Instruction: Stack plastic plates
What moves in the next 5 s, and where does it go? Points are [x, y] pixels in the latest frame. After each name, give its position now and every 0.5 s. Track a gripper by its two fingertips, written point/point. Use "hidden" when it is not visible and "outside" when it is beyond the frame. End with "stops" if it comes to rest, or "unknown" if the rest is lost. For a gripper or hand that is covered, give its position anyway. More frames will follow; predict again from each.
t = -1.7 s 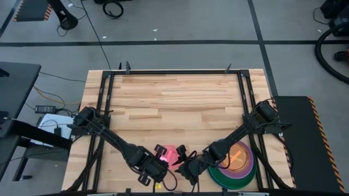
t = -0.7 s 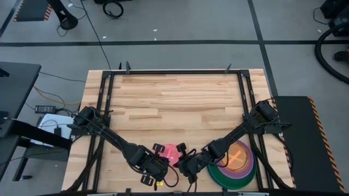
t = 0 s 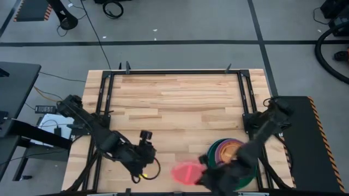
translucent pink plate: [189, 173] [221, 161] [236, 158] [237, 158] [236, 156] [234, 156] stops
robot's left gripper: [156, 151]/[154, 158] [155, 131]/[155, 138] [150, 120]/[151, 125] [144, 120]/[146, 125] [146, 122]/[148, 127] [143, 122]/[145, 127] [139, 115]/[141, 121] [133, 106]/[134, 111] [133, 108]/[134, 113] [136, 111]/[137, 116] [142, 114]/[141, 119]
robot's right gripper: [194, 183]/[194, 183] [227, 170]/[227, 170] [237, 170]/[237, 170] [235, 169]/[235, 169] [229, 167]/[230, 163] [232, 167]/[233, 161] [233, 163]/[234, 152] [231, 134]/[237, 129] [228, 136]/[234, 131] [196, 139]/[199, 131] [187, 119]/[188, 115]

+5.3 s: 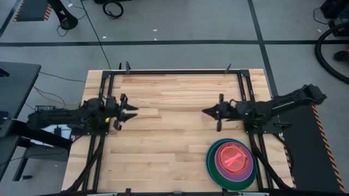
robot's left gripper: [139, 109]/[138, 114] [136, 104]/[137, 109] [136, 106]/[136, 111] [136, 104]/[136, 108] [133, 98]/[134, 103] [133, 100]/[134, 105] [134, 103]/[135, 108] stops
robot's right gripper: [201, 111]/[201, 111] [209, 102]/[209, 102] [216, 105]/[216, 105] [219, 102]/[219, 102] stops

